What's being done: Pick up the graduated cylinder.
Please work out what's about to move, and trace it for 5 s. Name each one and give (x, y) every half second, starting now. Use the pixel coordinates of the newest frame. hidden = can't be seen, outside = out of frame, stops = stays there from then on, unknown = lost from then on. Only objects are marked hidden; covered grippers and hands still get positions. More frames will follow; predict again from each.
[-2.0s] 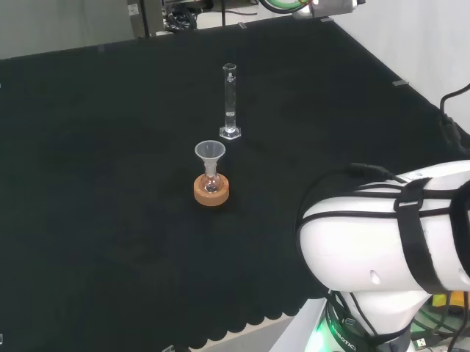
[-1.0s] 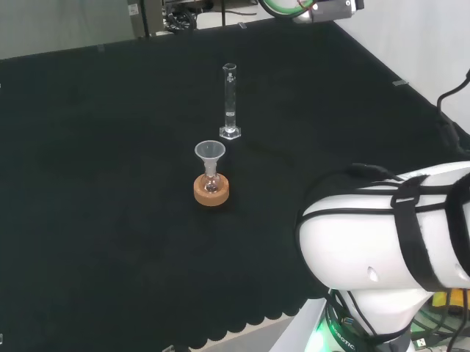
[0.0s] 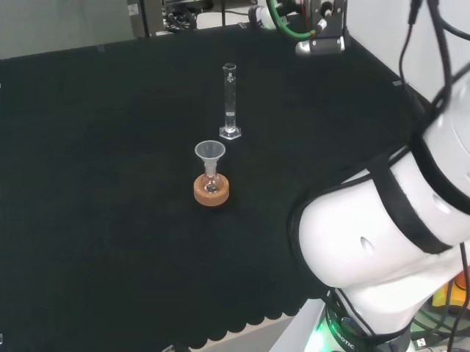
robot's hand: (261, 1) (255, 38) (262, 28) (252, 65) (256, 75) (253, 87) (239, 84) (235, 88) (231, 92) (228, 95) (224, 98)

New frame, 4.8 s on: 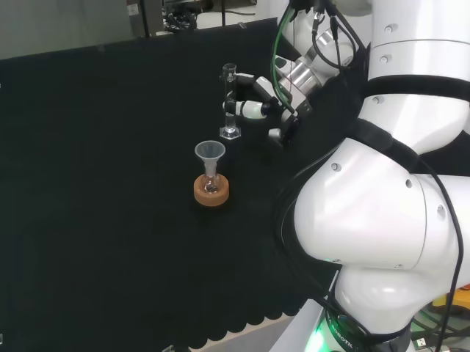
glass graduated cylinder: (231, 102) (231, 102) (231, 102) (231, 102) (231, 102) (231, 102) (231, 102) (232, 102) (231, 99) (238, 87) (253, 84)
robot's hand: (226, 96) (223, 98) (221, 100) (223, 99) (218, 98) (219, 98) (222, 95) (225, 100) (220, 96) (228, 84) (242, 82)

